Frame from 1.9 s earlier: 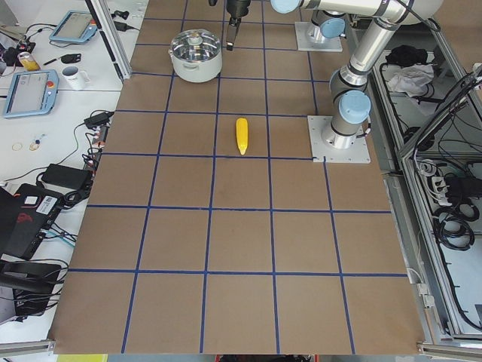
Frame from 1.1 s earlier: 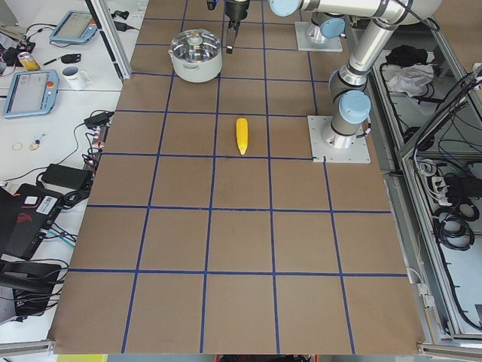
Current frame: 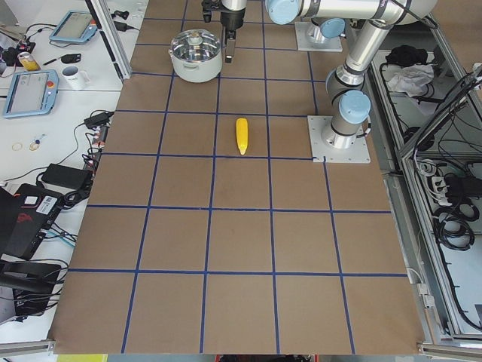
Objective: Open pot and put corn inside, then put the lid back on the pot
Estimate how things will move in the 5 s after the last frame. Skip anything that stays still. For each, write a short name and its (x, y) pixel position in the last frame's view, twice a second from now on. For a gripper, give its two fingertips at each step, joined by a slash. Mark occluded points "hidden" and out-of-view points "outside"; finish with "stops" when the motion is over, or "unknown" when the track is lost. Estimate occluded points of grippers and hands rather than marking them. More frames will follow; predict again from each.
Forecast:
glass pot lid: (195, 44) (195, 44) (195, 44) (195, 44) (195, 43) (197, 36) (199, 28) (205, 19) (221, 6) (226, 3) (230, 0)
robot's left gripper: (228, 64)/(228, 48) (228, 64)/(228, 49) (229, 66)/(227, 50) (231, 68)/(227, 53) (236, 75)/(228, 60) (245, 86)/(230, 74) (247, 89)/(227, 81) (251, 91)/(229, 89) (252, 102)/(231, 103) (251, 117)/(231, 119) (250, 126)/(231, 127)
robot's right gripper: outside (195, 9)/outside (188, 37)/(192, 26) (190, 44)/(194, 33) (191, 44)/(195, 34) (192, 42)/(194, 36) (192, 35)/(194, 30) (202, 14)/(203, 8) (219, 2)/outside outside outside

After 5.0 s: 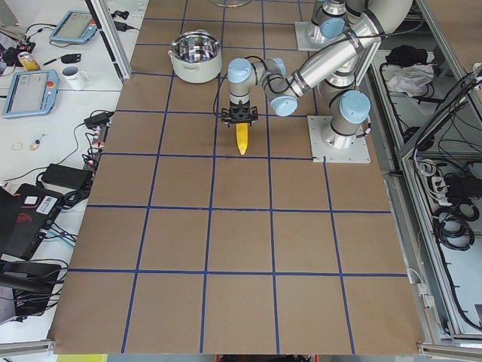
yellow corn cob: (242, 136) (242, 136) (243, 136) (243, 137) (242, 136) (230, 125) (215, 100) (198, 69) (191, 51) (191, 45) (191, 39)
robot's left gripper: (250, 125)/(230, 127) (256, 128)/(236, 131) (257, 131)/(238, 133) (250, 133)/(240, 134) (246, 132)/(240, 133) (236, 124)/(229, 125) (209, 88)/(202, 88) (193, 57)/(186, 57) (199, 40)/(192, 39) (188, 38)/(181, 37) (192, 38)/(186, 37)

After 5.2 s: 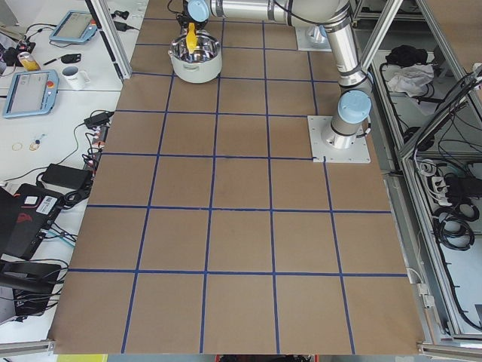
yellow corn cob: (191, 37) (192, 40) (193, 44) (195, 48) (197, 52) (198, 55) stops
robot's left gripper: (195, 36)/(188, 35) (195, 38)/(189, 37) (197, 41)/(190, 41) (198, 44)/(192, 44) (199, 48)/(187, 46) (201, 37)/(183, 34) (206, 31)/(186, 28) (204, 55)/(182, 56) (214, 67)/(191, 64) (215, 64)/(193, 57) (208, 67)/(193, 53)
robot's right gripper: outside outside outside outside outside outside outside outside (195, 23)/(197, 17) (193, 36)/(195, 30) (193, 39)/(195, 33)

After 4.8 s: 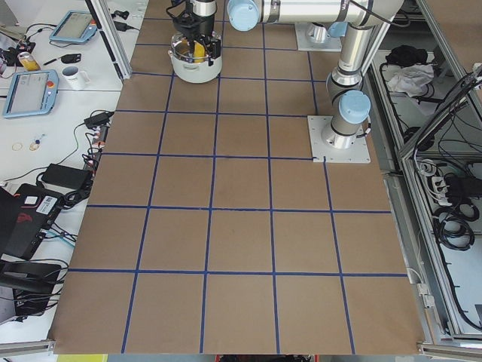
robot's left gripper: (211, 66)/(193, 55) (209, 67)/(198, 52) (221, 63)/(211, 49) (223, 59)/(218, 43) (222, 58)/(224, 42) (224, 59)/(226, 44) (225, 58)/(227, 43) (226, 59)/(229, 43) stops

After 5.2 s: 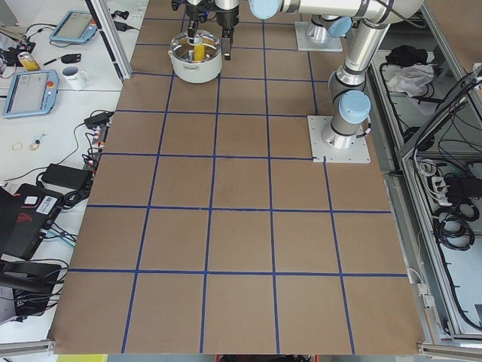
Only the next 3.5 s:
robot's right gripper: (192, 42)/(194, 36) (193, 43)/(195, 37) (193, 44)/(195, 36) (194, 39)/(198, 28) (213, 18)/(215, 7) outside outside outside

